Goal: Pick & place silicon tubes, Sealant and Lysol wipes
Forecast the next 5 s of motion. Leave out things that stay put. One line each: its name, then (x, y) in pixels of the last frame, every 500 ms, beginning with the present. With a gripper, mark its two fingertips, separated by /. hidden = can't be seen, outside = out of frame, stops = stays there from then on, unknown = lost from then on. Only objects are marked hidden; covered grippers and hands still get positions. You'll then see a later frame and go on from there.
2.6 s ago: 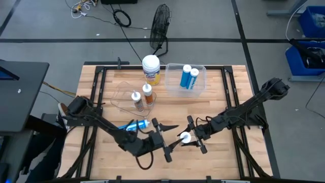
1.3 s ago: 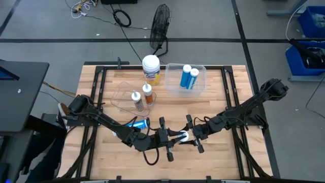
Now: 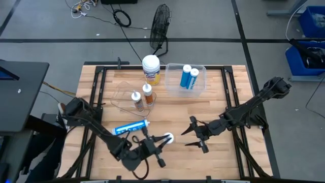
orange sealant bottle with white cap: (168, 138) (153, 145) (151, 131) (135, 111) (119, 91) (111, 86) (107, 84) (112, 91) (117, 95) (122, 96) (125, 97)
robot's left gripper: (170, 136)/(171, 137) (153, 141)/(155, 142) (151, 128)/(153, 130) (135, 106)/(136, 107) (113, 79)/(114, 80) (96, 59)/(98, 60) (98, 70)/(98, 71) (107, 82)/(107, 83) (112, 85)/(112, 86) (118, 85)/(118, 86) (120, 86)/(121, 87)
robot's right gripper: (185, 145)/(181, 135) (185, 145)/(182, 135) (186, 144)/(183, 135) (186, 144)/(182, 134) (185, 142)/(182, 132) (182, 138)/(180, 128) (180, 133)/(178, 123) (179, 129)/(177, 119) stops

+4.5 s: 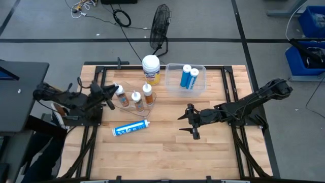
robot's left gripper: (118, 85)/(118, 86) (120, 86)/(121, 87) (122, 88)/(123, 90) (122, 89)/(124, 91) (119, 83)/(123, 89) (113, 77)/(117, 84) (126, 90)/(129, 98) (128, 113)/(131, 123) (122, 122)/(126, 131) (120, 125)/(124, 133) (120, 125)/(124, 134)

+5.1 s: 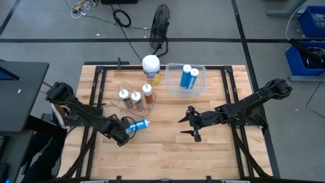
blue silicone tube: (131, 128) (132, 129) (145, 134) (152, 136) (158, 138) (161, 136) (162, 135) (163, 135) (163, 135) (164, 132) (170, 127)
robot's left gripper: (121, 126)/(124, 135) (125, 129)/(128, 137) (139, 136)/(141, 142) (145, 137)/(147, 144) (153, 139)/(154, 146) (157, 137)/(157, 145) (159, 136)/(159, 144) (159, 136)/(159, 143) (159, 136)/(159, 143) (159, 134)/(160, 142) (161, 129)/(162, 139)
robot's right gripper: (180, 132)/(178, 122) (180, 132)/(178, 122) (180, 132)/(178, 122) (182, 138)/(180, 128) (181, 139)/(178, 127) (180, 140)/(176, 126) (179, 138)/(175, 124) (173, 138)/(171, 125) (174, 137)/(172, 130) (176, 135)/(174, 128) (179, 132)/(178, 125)

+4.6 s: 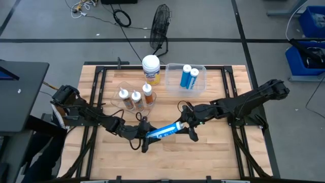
blue silicone tube: (165, 131) (172, 126) (180, 115) (187, 93) (185, 80) (181, 77) (179, 78) stops
robot's left gripper: (160, 132)/(160, 141) (161, 129)/(162, 140) (159, 129)/(160, 142) (159, 129)/(160, 141) (159, 129)/(160, 141) stops
robot's right gripper: (176, 134)/(175, 126) (180, 132)/(179, 125) (187, 119)/(188, 111) (196, 93)/(199, 86) (189, 81)/(192, 74) (184, 77)/(187, 71) (180, 81)/(182, 75) (176, 82)/(178, 76) (177, 82)/(180, 76) (176, 80)/(179, 71) (175, 75)/(179, 64)

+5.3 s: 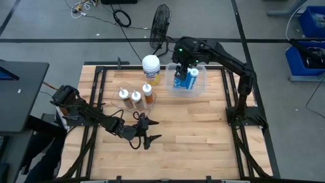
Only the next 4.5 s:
robot's left gripper: (159, 124)/(161, 136) (161, 131)/(161, 132) (157, 128)/(157, 128) (147, 123)/(147, 123) (135, 122)/(135, 122) (130, 121)/(130, 121) (128, 119)/(128, 119) (125, 117)/(125, 117) stops
robot's right gripper: (176, 71)/(179, 63) (171, 81)/(171, 81) (173, 101)/(173, 101) (184, 116)/(184, 116) (190, 122)/(190, 122) (195, 124)/(195, 124) (199, 119)/(199, 119) (205, 117)/(205, 117) stops

